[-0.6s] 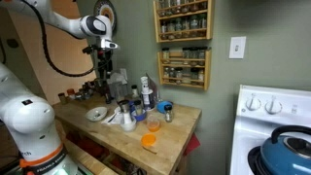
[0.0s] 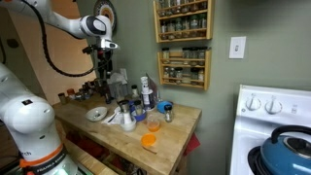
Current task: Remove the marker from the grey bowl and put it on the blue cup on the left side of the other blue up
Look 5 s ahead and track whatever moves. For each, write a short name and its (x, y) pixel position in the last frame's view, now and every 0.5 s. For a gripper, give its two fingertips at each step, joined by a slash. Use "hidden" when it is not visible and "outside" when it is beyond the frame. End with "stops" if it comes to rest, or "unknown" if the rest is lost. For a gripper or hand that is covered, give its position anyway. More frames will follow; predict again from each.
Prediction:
black and white marker: (97, 115) (97, 115) (97, 115) (97, 115) (97, 115) (97, 115) (97, 115) (97, 115) (97, 115) (98, 110) (106, 103)
gripper: (109, 79)/(103, 79) (104, 88)/(96, 88) (100, 101)/(89, 100) (100, 99)/(87, 98) (96, 104)/(82, 106) (96, 113)/(86, 114) (99, 113)/(90, 114) (101, 113)/(96, 114) (103, 114)/(98, 115) (101, 111)/(99, 112) (109, 99)/(107, 99)

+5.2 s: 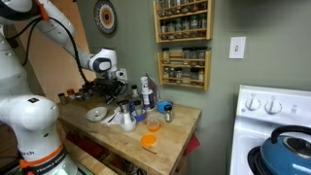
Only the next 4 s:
black and white marker: (110, 101) (113, 101) (118, 100) (122, 99) (122, 99) (124, 100) (128, 100) (131, 100) (134, 100)
gripper: (114, 100)/(112, 100) (118, 100)/(116, 100) (125, 96)/(123, 96) (130, 95)/(129, 95) (128, 96)/(126, 96) (128, 98)/(126, 98) (130, 101)/(129, 101) (133, 102)/(132, 102) (136, 100)/(130, 100)

